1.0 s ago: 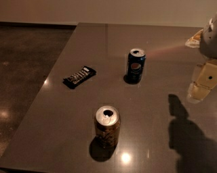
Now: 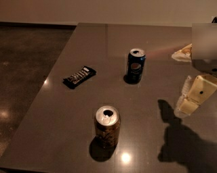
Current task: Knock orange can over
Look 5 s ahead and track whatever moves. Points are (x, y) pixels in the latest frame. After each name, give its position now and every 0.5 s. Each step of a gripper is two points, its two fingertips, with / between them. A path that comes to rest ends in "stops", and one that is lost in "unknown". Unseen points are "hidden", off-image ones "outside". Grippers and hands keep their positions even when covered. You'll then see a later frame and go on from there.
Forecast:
orange can: (107, 127) (107, 127) (107, 127) (107, 127) (107, 127) (108, 124) (117, 114) (127, 106) (139, 104) (143, 105) (144, 106)
robot gripper: (172, 56)/(178, 115) (147, 69)/(150, 131) (122, 81)/(123, 148) (112, 88)/(112, 150) (101, 95)/(102, 151) (97, 103)/(97, 134) (104, 94)/(105, 121) (113, 87)/(115, 113) (123, 89)/(126, 113) (128, 91)/(131, 114) (129, 93)/(132, 116)

